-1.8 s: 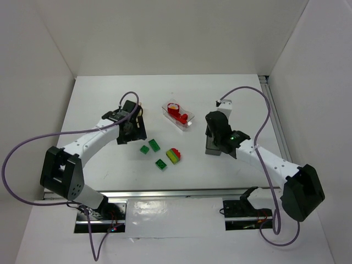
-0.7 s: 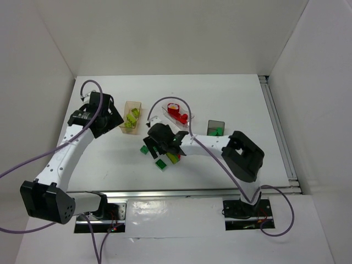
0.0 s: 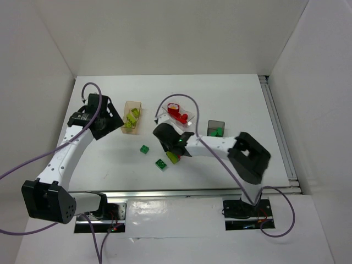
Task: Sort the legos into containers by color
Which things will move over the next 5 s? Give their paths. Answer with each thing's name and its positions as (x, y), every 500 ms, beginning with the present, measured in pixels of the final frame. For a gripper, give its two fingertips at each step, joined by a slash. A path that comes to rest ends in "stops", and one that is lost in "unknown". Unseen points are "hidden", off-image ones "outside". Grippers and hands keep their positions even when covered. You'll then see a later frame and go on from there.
small green brick: (144, 149) (144, 149) (144, 149) hidden hidden hidden (212, 136) (211, 136) (211, 136) (211, 136) hidden
robot's right gripper: (166, 143)/(172, 140) (214, 130)/(222, 131) (187, 130)/(198, 129) (148, 161)/(160, 151) (142, 150)/(147, 147) (180, 127)/(187, 126) (214, 122)/(223, 124) (197, 123)/(207, 124) (160, 167)/(173, 157) (157, 169)/(165, 161) (166, 141)/(172, 138)

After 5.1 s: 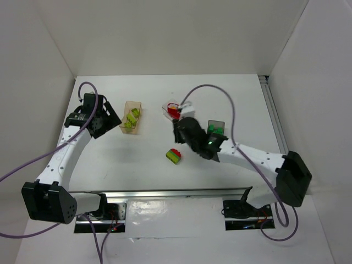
lime square brick: (170, 155) (170, 155) (170, 155) hidden (171, 147) (176, 143) (179, 140) (178, 140) (177, 142) stops
flat green plate: (174, 155) (174, 155) (174, 155) hidden hidden hidden hidden hidden hidden hidden (183, 140)
robot's left gripper: (104, 132)/(119, 123) (104, 131)/(119, 122) (105, 131)/(120, 123) (109, 132)/(123, 124) (130, 133)/(143, 129) (163, 147)/(172, 145) (171, 147)/(179, 146) (172, 144)/(178, 145) (173, 138)/(177, 139) (175, 139)/(177, 139) (175, 141)/(175, 141)
robot's right gripper: (175, 131)/(181, 129) (208, 126)/(221, 128) (174, 150)/(188, 144) (167, 162)/(179, 153) (173, 154)/(182, 148) (178, 147)/(187, 142) (179, 146)/(188, 140) (179, 146)/(187, 140) (178, 147)/(186, 141) (179, 147)/(187, 142) (183, 144)/(191, 139)

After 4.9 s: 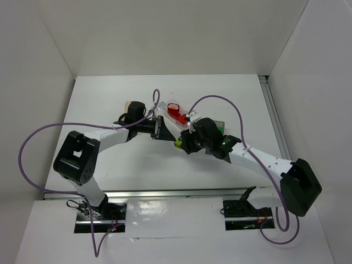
lime square brick: (178, 144) (174, 146) (164, 152) stops
lime square brick: hidden hidden hidden hidden hidden hidden (186, 143) (175, 133) (167, 129) (165, 131) (165, 133)
flat green plate: (182, 141) (184, 139) (183, 139) (181, 141) (180, 141) (181, 141) hidden (169, 125) (166, 126) (164, 128) (164, 128)
rounded red brick: hidden hidden hidden (182, 137) hidden hidden hidden (172, 122) (169, 123) hidden hidden
robot's left gripper: (175, 140)/(175, 140) (174, 140)/(174, 140) (167, 138)/(176, 136) (173, 141)/(179, 138) (177, 142)/(181, 136) (180, 141)/(182, 137) (181, 138)/(182, 136) (166, 120)/(169, 118) (160, 123)/(164, 121) (158, 124)/(163, 123) (157, 124)/(162, 123)
robot's right gripper: (182, 146)/(190, 141) (183, 142)/(191, 138) (182, 143)/(190, 139) (180, 145)/(188, 140) (179, 146)/(187, 141) (180, 146)/(188, 140) (178, 145)/(192, 136) (176, 136)/(189, 135) (166, 136)/(179, 138) (162, 128)/(173, 131) (162, 128)/(167, 130)

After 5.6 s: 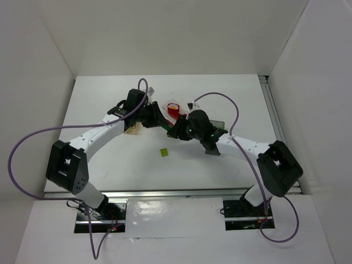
lime square brick: (170, 134) hidden (186, 144) stops
flat green plate: (167, 128) (167, 125) (165, 129) (170, 133) (170, 134) (170, 135) (170, 135) (171, 134) (171, 134) (169, 132) (157, 119)
rounded red brick: (169, 124) (169, 122) (167, 127) (172, 130) (171, 130) (171, 130) (171, 130) (175, 126) (180, 122) (187, 113) (201, 117)
robot's left gripper: (161, 124)/(166, 123) (161, 122)/(165, 121) (160, 125)/(164, 125) (165, 128)/(167, 129) (166, 127)/(167, 129) (166, 128)/(167, 130) (166, 128)/(167, 130) (169, 128)/(170, 130) (168, 127)/(169, 129) (163, 127)/(165, 129) (145, 117)/(150, 116)
robot's right gripper: (169, 132)/(174, 133) (180, 137)/(186, 137) (177, 141)/(189, 139) (172, 129)/(182, 123) (173, 133)/(175, 130) (172, 135)/(173, 133) (172, 133)/(173, 132) (178, 130)/(180, 128) (178, 127)/(178, 127) (189, 113)/(193, 113) (199, 120)/(205, 121)

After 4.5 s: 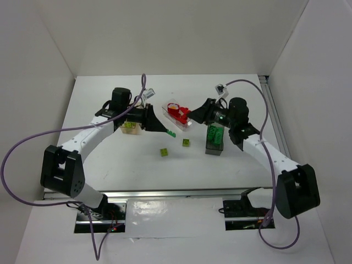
flat green plate: (171, 133) (154, 118) (186, 128) (213, 133) (213, 138) (213, 138) hidden hidden (213, 138) stops
rounded red brick: (185, 112) (199, 117) (218, 118) (238, 118) (235, 120) (205, 125) (157, 129) (144, 117) (179, 117) stops
robot's left gripper: (164, 128)/(166, 129) (145, 116)/(150, 115) (177, 125)/(182, 125) (211, 128)/(216, 129) (203, 131)/(216, 132) (172, 104)/(178, 103) (108, 108)/(122, 98) (94, 113)/(107, 102) (105, 120)/(118, 110) (138, 137)/(153, 132) (152, 151)/(167, 148)
robot's right gripper: (187, 114)/(191, 114) (199, 120)/(205, 120) (216, 122)/(222, 124) (239, 122)/(245, 126) (237, 123)/(243, 126) (214, 125)/(220, 127) (156, 133)/(162, 130) (146, 119)/(152, 117) (177, 108)/(183, 108) (177, 113)/(191, 112) (196, 120)/(207, 120)

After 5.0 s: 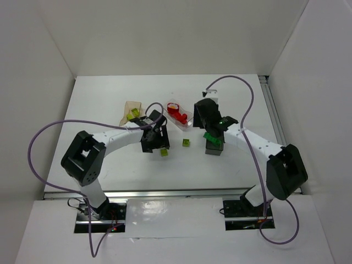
lime square brick: (164, 152) (164, 152) (164, 152) (166, 150) (167, 150) (169, 150) (160, 146) (133, 121) (132, 118) stops
robot's left gripper: (152, 151)/(167, 148) (161, 152)/(167, 151) (161, 152)/(167, 150) (163, 149)/(168, 148) (160, 150)/(173, 148) (163, 150)/(174, 149) (159, 146)/(165, 145) (129, 119)/(135, 117) (133, 119)/(147, 115) (172, 142)/(188, 143) (180, 141)/(185, 142)
robot's right gripper: (196, 120)/(207, 120) (203, 133)/(215, 132) (205, 137)/(215, 136) (212, 129)/(220, 129) (214, 128)/(225, 128) (212, 121)/(226, 122) (212, 121)/(225, 122) (213, 121)/(227, 122) (215, 121)/(229, 123) (220, 122)/(238, 126) (225, 120)/(244, 125)

